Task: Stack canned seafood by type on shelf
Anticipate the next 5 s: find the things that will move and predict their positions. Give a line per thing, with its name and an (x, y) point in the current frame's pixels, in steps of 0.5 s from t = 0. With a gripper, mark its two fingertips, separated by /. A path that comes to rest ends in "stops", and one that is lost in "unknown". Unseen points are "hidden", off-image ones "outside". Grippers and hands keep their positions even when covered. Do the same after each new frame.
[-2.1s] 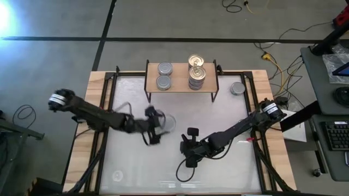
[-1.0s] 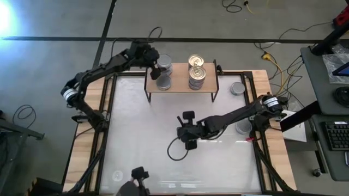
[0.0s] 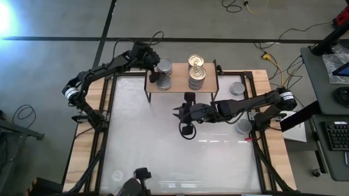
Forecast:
robot's right gripper: (173, 113)/(174, 110) (169, 103)/(170, 97) (163, 83)/(164, 78) (164, 68)/(164, 68) (165, 64)/(165, 64) (164, 68)/(164, 67) (166, 68)/(166, 68) stops

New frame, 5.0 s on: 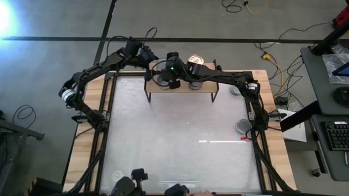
short silver can: (244, 127) (244, 127) (244, 127) (244, 127) (244, 127) hidden hidden hidden hidden hidden (194, 138)
robot's left gripper: (160, 60)/(162, 73) (159, 58)/(161, 71) (155, 55)/(158, 68) (157, 78)/(157, 92) (158, 101)/(155, 115) (157, 122)/(152, 136) (156, 126)/(153, 139) (158, 120)/(157, 133) (158, 120)/(157, 133) (156, 124)/(155, 137) (158, 124)/(157, 137)
robot's right gripper: (167, 70)/(167, 69) (166, 70)/(166, 70) (163, 69)/(163, 69) (161, 74)/(161, 74) (178, 105)/(178, 105) (208, 127)/(208, 127) (244, 127)/(244, 127) (243, 128)/(243, 128) (214, 133)/(214, 132) (230, 134)/(230, 134) (202, 143)/(202, 142)

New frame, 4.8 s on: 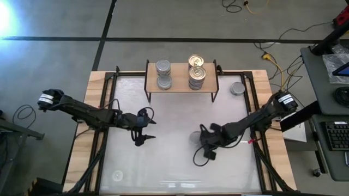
short silver can: (197, 138) (191, 139) (185, 139) (182, 139) (179, 138) (179, 138) (178, 139) (177, 139) (176, 138) (168, 132) (163, 116)
robot's left gripper: (156, 124)/(156, 137) (160, 126)/(160, 139) (161, 129)/(162, 141) (155, 134)/(156, 147) (154, 133)/(155, 146) (161, 133)/(162, 148) (173, 133)/(172, 146) (178, 134)/(177, 148) (179, 135)/(178, 148) (168, 128)/(168, 141) (158, 106)/(161, 120)
robot's right gripper: (207, 144)/(207, 143) (203, 140)/(203, 140) (198, 140)/(198, 140) (189, 144)/(189, 144) (187, 144)/(187, 144) (191, 143)/(191, 139) (190, 140)/(191, 132) (185, 142)/(185, 133) (185, 140)/(184, 132) (183, 142)/(183, 132) (174, 133)/(174, 123)

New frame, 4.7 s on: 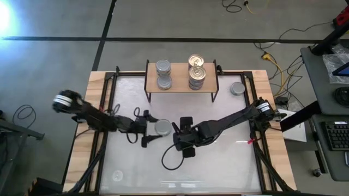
short silver can: (163, 128) (162, 108) (162, 88) (162, 80) stops
robot's left gripper: (163, 123)/(163, 137) (156, 91)/(160, 104) (158, 78)/(163, 90) (160, 75)/(164, 86) (160, 76)/(165, 87) (160, 76)/(164, 87) (160, 75)/(164, 88) (155, 72)/(161, 84) (151, 71)/(157, 83) stops
robot's right gripper: (181, 142)/(180, 132) (170, 122)/(170, 112) (163, 87)/(165, 82) (162, 80)/(162, 79) (162, 80)/(162, 80) (163, 80)/(163, 80) (165, 80)/(165, 80) (166, 79)/(166, 79) (173, 82)/(173, 82) (172, 82)/(172, 81) (172, 79)/(172, 79)

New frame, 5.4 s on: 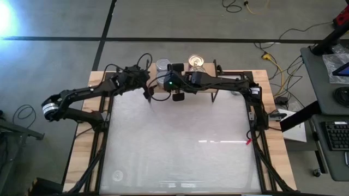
robot's left gripper: (150, 73)/(157, 85) (152, 75)/(158, 88) (153, 85)/(156, 100) (156, 110)/(156, 127) (159, 114)/(159, 131) (158, 111)/(160, 128) (158, 110)/(160, 127) (156, 109)/(159, 125) (153, 109)/(156, 123) stops
robot's right gripper: (172, 81)/(172, 81) (170, 82)/(170, 82) (170, 92)/(170, 91) (182, 116)/(182, 115) (213, 122)/(213, 122) (229, 125)/(229, 125) (230, 123)/(230, 123) (234, 113)/(234, 113) (240, 104)/(242, 100) (246, 99)/(250, 96) (238, 97)/(238, 96)

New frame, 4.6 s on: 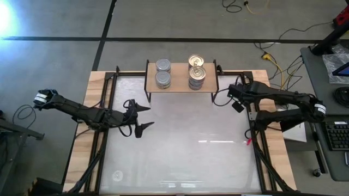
short silver can: (237, 89) (237, 89) (237, 89) (237, 89) hidden hidden (196, 136) (193, 144) (194, 144) (194, 144) (186, 147)
robot's left gripper: (151, 109)/(154, 122) (151, 109)/(154, 122) (151, 109)/(154, 123) (151, 109)/(154, 122) (151, 108)/(154, 121) (152, 108)/(154, 122) (156, 122)/(154, 136) (157, 129)/(154, 144) (160, 135)/(159, 150) (164, 143)/(166, 157) (165, 143)/(168, 155)
robot's right gripper: (245, 98)/(248, 95) (238, 95)/(238, 95) (237, 90)/(237, 90) (237, 84)/(237, 84) (233, 93)/(233, 93) (225, 106)/(225, 106) (207, 127)/(207, 127) (192, 143)/(192, 143) (206, 142)/(206, 142) (210, 141)/(210, 141) (196, 150)/(196, 150)

